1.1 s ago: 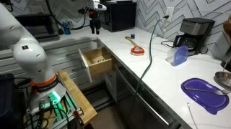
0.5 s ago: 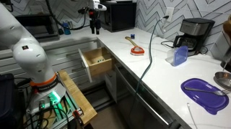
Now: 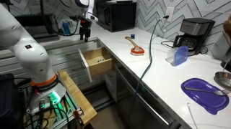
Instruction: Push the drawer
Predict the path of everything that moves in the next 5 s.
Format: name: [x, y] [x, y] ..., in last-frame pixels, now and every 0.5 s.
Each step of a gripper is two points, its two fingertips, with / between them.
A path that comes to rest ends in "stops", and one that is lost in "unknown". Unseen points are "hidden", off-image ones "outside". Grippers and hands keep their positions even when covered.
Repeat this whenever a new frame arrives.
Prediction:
wooden drawer with white front: [95, 63] [95, 63] [95, 63] [96, 63] [97, 62] [100, 62] [102, 61] [104, 60] [106, 60] [108, 59] [109, 59]
gripper: [86, 42]/[82, 40] [71, 49]/[69, 47] [72, 54]/[72, 54] [78, 53]/[78, 53] [80, 54]/[80, 54] [85, 53]/[85, 53] [93, 57]/[93, 57] [98, 58]/[98, 58] [98, 58]/[98, 58] [100, 56]/[100, 56] [104, 55]/[104, 55]

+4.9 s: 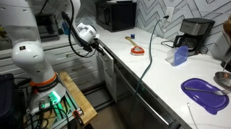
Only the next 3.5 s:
gripper: [104, 55]/[104, 55] [107, 55]/[106, 55] [107, 55]/[107, 55] [107, 55]/[107, 55] [107, 57]/[107, 57] [101, 65]/[100, 65] [103, 64]/[101, 62] [101, 62]/[98, 57]

